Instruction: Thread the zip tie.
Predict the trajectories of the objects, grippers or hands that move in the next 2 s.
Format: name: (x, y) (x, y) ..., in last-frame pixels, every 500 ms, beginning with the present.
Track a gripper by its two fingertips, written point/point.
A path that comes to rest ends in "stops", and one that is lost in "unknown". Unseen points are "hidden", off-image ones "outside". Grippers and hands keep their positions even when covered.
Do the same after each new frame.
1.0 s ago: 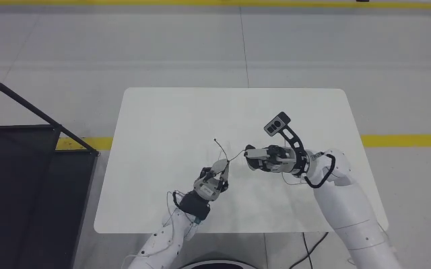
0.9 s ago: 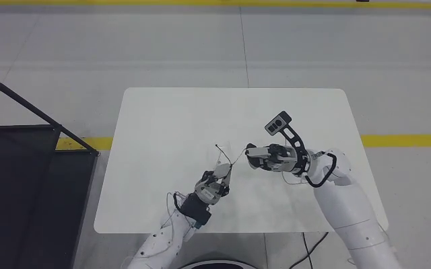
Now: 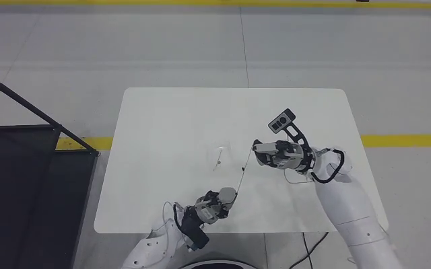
thin black zip tie: (244, 170) (234, 160) (225, 149) (227, 145) (224, 152)
robot's left gripper: (237, 194)/(238, 194) (195, 169)/(226, 196) (145, 164)/(181, 195) (133, 163)/(167, 192) (147, 157)/(171, 186)
robot's right gripper: (254, 147)/(254, 147) (248, 151)/(248, 151) (229, 157)/(229, 157) (228, 153)/(228, 153) (225, 166)/(225, 166)

